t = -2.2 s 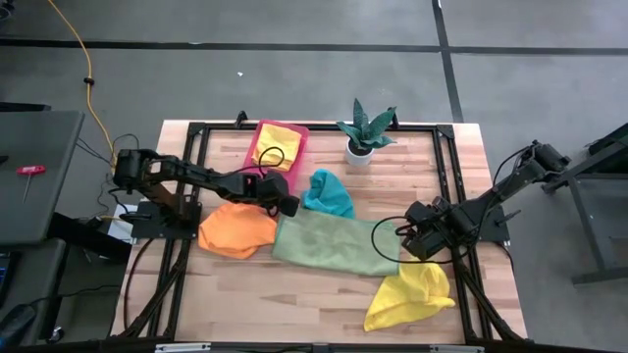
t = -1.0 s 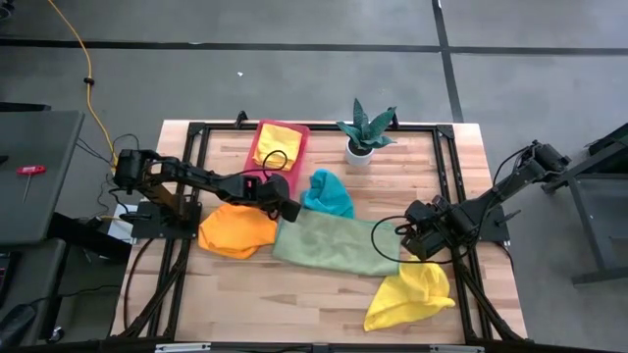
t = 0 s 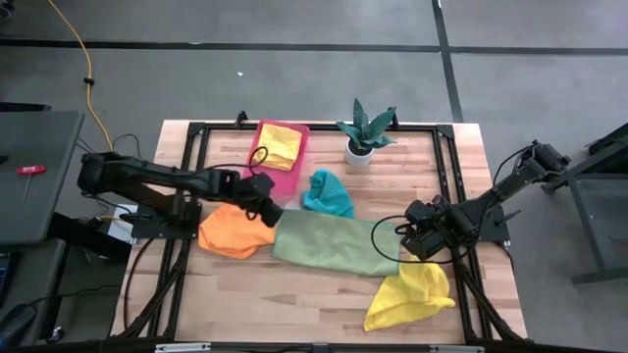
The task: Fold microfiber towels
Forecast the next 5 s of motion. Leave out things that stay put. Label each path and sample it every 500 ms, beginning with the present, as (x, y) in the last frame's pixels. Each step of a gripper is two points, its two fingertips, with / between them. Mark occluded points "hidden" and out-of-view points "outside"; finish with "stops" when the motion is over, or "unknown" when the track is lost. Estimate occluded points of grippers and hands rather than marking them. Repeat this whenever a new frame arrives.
green microfiber towel: (337, 243) (334, 244) (333, 243) (333, 243) (333, 243) (333, 243) (333, 243) (341, 242) (348, 241) (356, 240) (367, 237)
teal microfiber towel: (329, 197) (329, 197) (329, 197) (329, 197) (329, 197) (329, 197) (329, 197) (333, 197) (337, 196) (341, 196) (348, 196)
robot's left gripper: (275, 208)/(275, 208) (272, 211)/(272, 211) (271, 209)/(271, 209) (275, 211)/(276, 211) (273, 200)/(277, 204) (283, 188)/(287, 198) (276, 203)/(273, 212) stops
robot's right gripper: (406, 227)/(415, 216) (406, 226)/(415, 215) (406, 226)/(415, 215) (406, 227)/(415, 216) (406, 227)/(415, 216) (403, 249)/(413, 244) (391, 241)/(402, 240) (386, 243)/(398, 241) (379, 246)/(391, 244) (404, 236)/(405, 236) (415, 226)/(415, 226)

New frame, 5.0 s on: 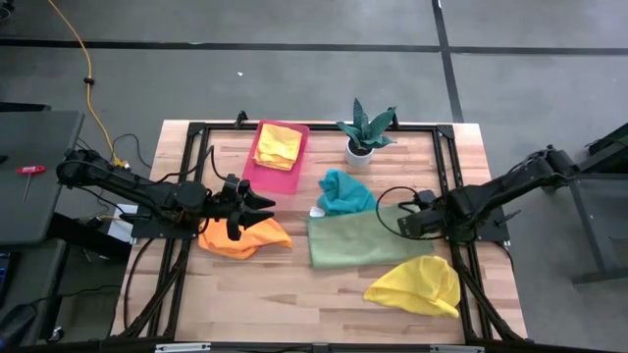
green microfiber towel: (367, 237) (350, 238) (343, 241) (342, 241) (340, 241) (339, 242) (338, 242) (338, 242) (341, 244) (347, 246) (353, 249)
robot's right gripper: (415, 226)/(415, 226) (371, 232)/(371, 232) (344, 239)/(344, 239) (333, 241)/(333, 241) (333, 238)/(333, 238) (330, 236)/(333, 237) (324, 225)/(332, 224) (368, 243)/(379, 239) (360, 249)/(371, 249) (365, 253)/(367, 253) (379, 255)/(379, 255)

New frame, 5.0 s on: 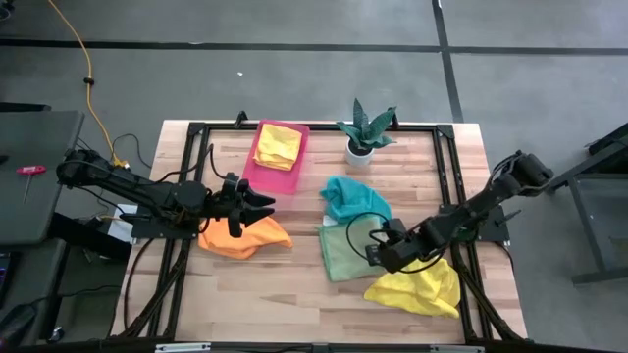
green microfiber towel: (353, 249) (347, 250) (341, 251) (331, 249) stops
robot's left gripper: (276, 202)/(275, 211) (276, 203)/(275, 212) (276, 203)/(276, 212) (276, 203)/(276, 212) (276, 203)/(276, 212) (276, 203)/(276, 212) (276, 204)/(276, 212) (276, 203)/(276, 212) (276, 203)/(276, 211) (276, 201)/(277, 209) (293, 226)/(299, 232)
robot's right gripper: (379, 255)/(379, 255) (364, 259)/(364, 259) (346, 265)/(346, 265) (334, 261)/(334, 261) (325, 262)/(327, 262) (317, 256)/(324, 256) (330, 244)/(336, 238) (329, 271)/(329, 271) (323, 272)/(323, 272) (346, 242)/(346, 242) (375, 225)/(375, 225)

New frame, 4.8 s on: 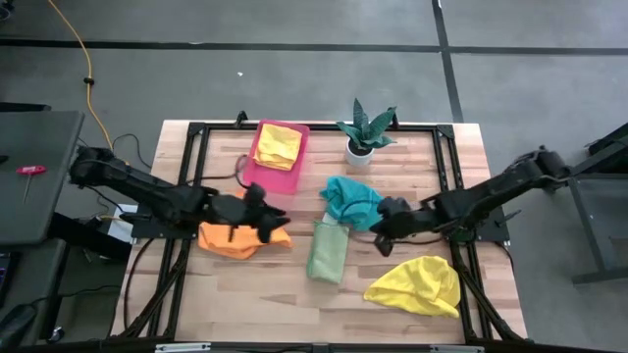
green microfiber towel: (328, 252) (328, 252) (328, 252) (328, 253) (330, 257) (319, 239) (300, 204) (281, 170) (277, 152) (282, 157) (282, 164)
robot's left gripper: (287, 214)/(291, 221) (309, 240)/(316, 247) (307, 235)/(320, 243) (314, 247)/(326, 253) (322, 257)/(323, 258) (317, 235)/(317, 235) (282, 155)/(282, 155) (273, 150)/(273, 150) (276, 150)/(276, 150) (284, 158)/(284, 158) (283, 163)/(283, 163)
robot's right gripper: (370, 229)/(370, 229) (376, 225)/(376, 225) (377, 227)/(377, 227) (377, 225)/(377, 225) (377, 224)/(377, 224) (377, 220)/(377, 220) stops

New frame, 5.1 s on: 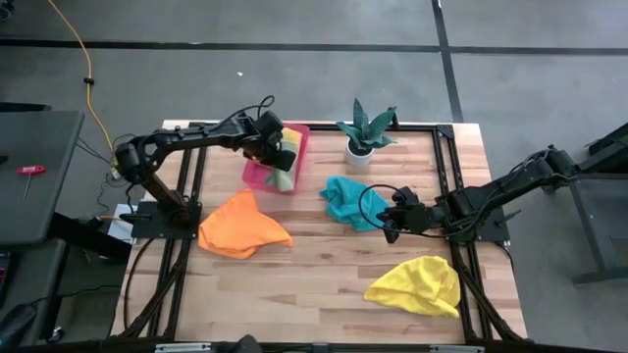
robot's left gripper: (282, 167)/(282, 167) (289, 166)/(289, 166) (286, 162)/(291, 164) (278, 140)/(287, 144) (288, 182)/(288, 183) (280, 186)/(280, 186) (287, 161)/(287, 161) (274, 195)/(274, 195) (270, 200)/(270, 200) stops
robot's right gripper: (376, 216)/(376, 216) (376, 216)/(376, 216) (376, 216)/(376, 216) (376, 216)/(376, 216) (376, 216)/(376, 216) (376, 216)/(376, 216) (372, 216)/(372, 216) (364, 214)/(364, 214) (364, 214)/(364, 214) (371, 243)/(372, 237) (413, 287)/(419, 275)

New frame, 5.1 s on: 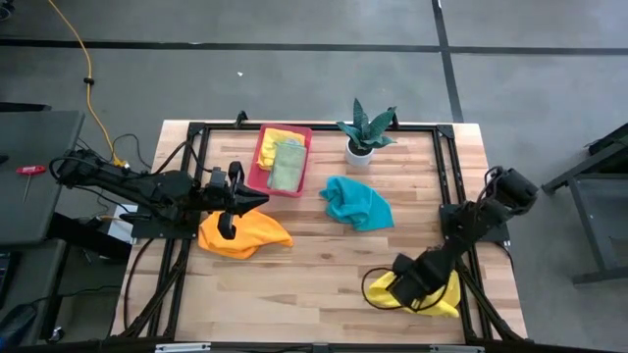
bright yellow microfiber towel: (418, 287) (418, 287) (418, 287) (417, 286) (404, 278) (368, 268) (346, 259) stops
robot's left gripper: (270, 197)/(270, 199) (270, 195)/(270, 196) (270, 195)/(270, 197) (270, 195)/(270, 196) (270, 195)/(270, 197) (271, 198)/(271, 199) (285, 239)/(285, 243) (297, 253)/(300, 264) (303, 263)/(305, 274) stops
robot's right gripper: (418, 289)/(424, 278) (421, 302)/(426, 293) (422, 300)/(428, 291) (424, 297)/(429, 290) (408, 279)/(409, 278) (354, 262)/(354, 261) (343, 250)/(343, 249) (343, 249)/(343, 249) (343, 249)/(343, 249) (342, 246)/(342, 246) (336, 245)/(336, 245)

